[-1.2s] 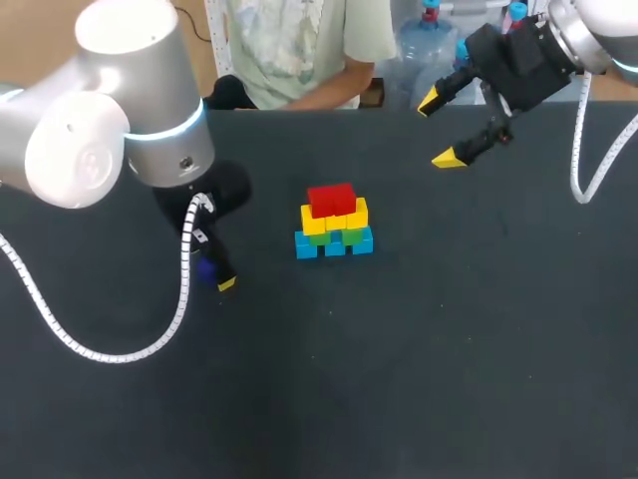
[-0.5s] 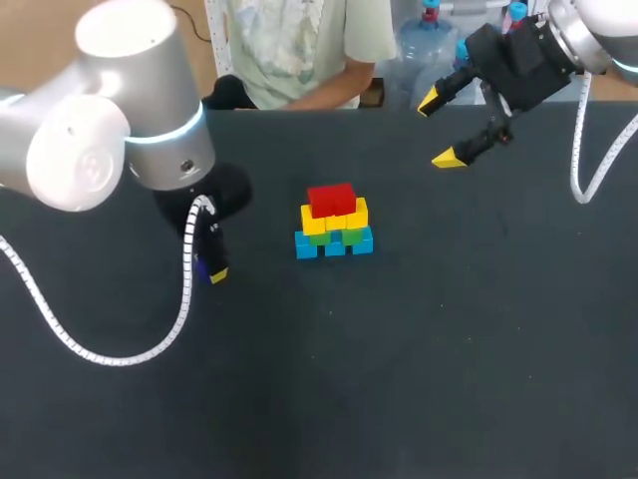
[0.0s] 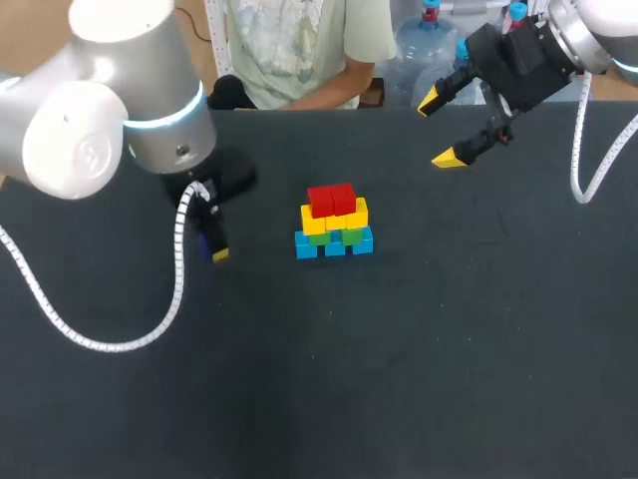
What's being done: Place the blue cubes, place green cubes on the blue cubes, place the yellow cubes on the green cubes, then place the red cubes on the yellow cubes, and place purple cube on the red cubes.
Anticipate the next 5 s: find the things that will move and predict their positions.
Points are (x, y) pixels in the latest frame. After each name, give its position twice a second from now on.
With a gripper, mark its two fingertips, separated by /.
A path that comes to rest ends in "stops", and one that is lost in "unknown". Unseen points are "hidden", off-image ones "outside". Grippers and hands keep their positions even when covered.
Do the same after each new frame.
purple cube: (211, 245) (229, 190) (264, 157) (285, 149) (301, 148) (309, 158) (321, 171) (338, 172) (339, 179) (336, 189) (337, 188)
robot's left gripper: (211, 240)/(219, 254) (232, 184)/(235, 200) (268, 154)/(267, 169) (293, 143)/(291, 156) (316, 155)/(315, 170) (316, 159)/(315, 173) (320, 168)/(318, 182) (346, 168)/(345, 183) (346, 176)/(345, 191) (340, 182)/(340, 198) (341, 185)/(341, 200)

